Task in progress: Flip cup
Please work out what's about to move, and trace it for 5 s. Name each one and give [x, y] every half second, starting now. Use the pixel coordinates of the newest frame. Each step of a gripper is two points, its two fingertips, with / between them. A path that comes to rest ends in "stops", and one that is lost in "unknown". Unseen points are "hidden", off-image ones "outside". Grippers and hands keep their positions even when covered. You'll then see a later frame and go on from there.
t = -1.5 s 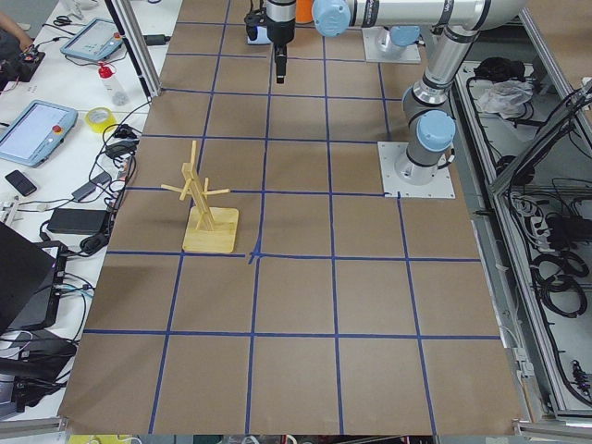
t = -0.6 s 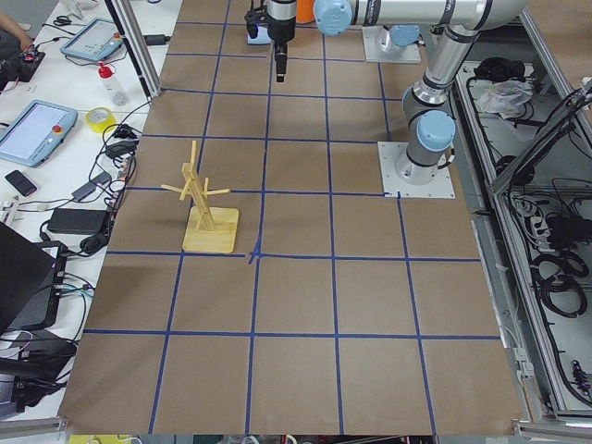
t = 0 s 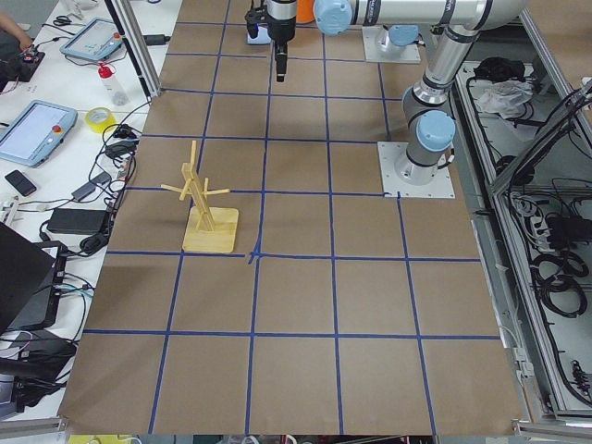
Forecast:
light blue cup: [258, 34] [258, 34] [258, 34] [258, 34] [258, 34] [258, 34] [258, 34] [257, 33] [257, 32] [256, 38] [257, 55]
robot's right gripper: outside [250, 15]/[250, 2] [246, 32]/[246, 20] [248, 39]/[248, 27] [252, 44]/[252, 32] [253, 46]/[253, 34] [254, 49]/[253, 37] [254, 49]/[254, 40] [253, 46]/[253, 43] [250, 44]/[249, 41] [254, 64]/[251, 60]

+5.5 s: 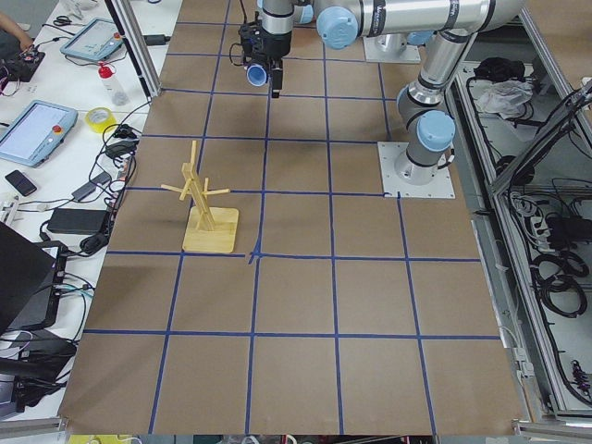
light blue cup: [257, 73] [259, 83] [262, 93] [262, 98] stops
robot's left gripper: [275, 98]/[273, 80] [276, 102]/[274, 83] [277, 102]/[275, 84] [282, 104]/[280, 86] [283, 109]/[280, 91] [279, 112]/[277, 94] [273, 110]/[273, 92] [257, 110]/[256, 90] [250, 112]/[250, 92] [254, 113]/[253, 92] [258, 106]/[256, 86]
robot's right gripper: [261, 85]/[255, 83] [264, 101]/[258, 99] [266, 106]/[260, 105] [268, 109]/[257, 107] [273, 107]/[252, 104] [271, 100]/[250, 95] [267, 72]/[245, 64] [257, 33]/[237, 22] [252, 3]/outside outside outside

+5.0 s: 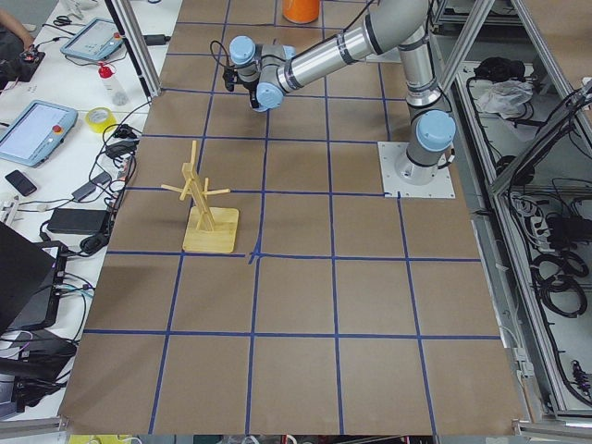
light blue cup: [261, 99] [260, 99] [260, 100] [253, 99] [244, 99] [235, 105] [230, 121] [225, 138] [223, 147] stops
robot's left gripper: [258, 106]/[256, 86] [261, 104]/[259, 84] [262, 99]/[260, 87] [252, 91]/[251, 87] [246, 94]/[246, 93] [230, 93]/[230, 93] [220, 121]/[220, 121] [221, 134]/[221, 133] [223, 139]/[223, 138] [223, 139]/[224, 130] [232, 112]/[232, 95]

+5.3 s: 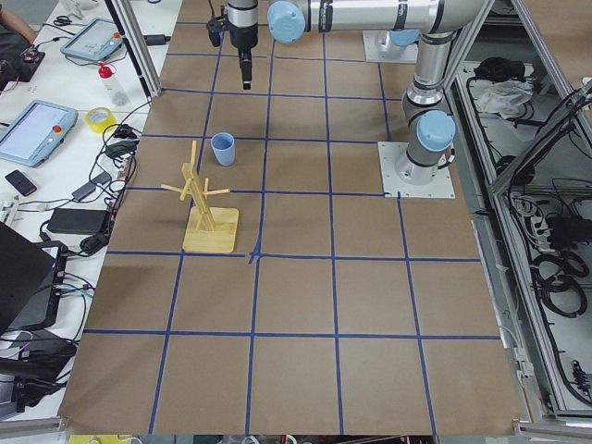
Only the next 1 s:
robot's left gripper: [246, 91]/[244, 74] [275, 81]/[272, 62] [274, 77]/[274, 59]

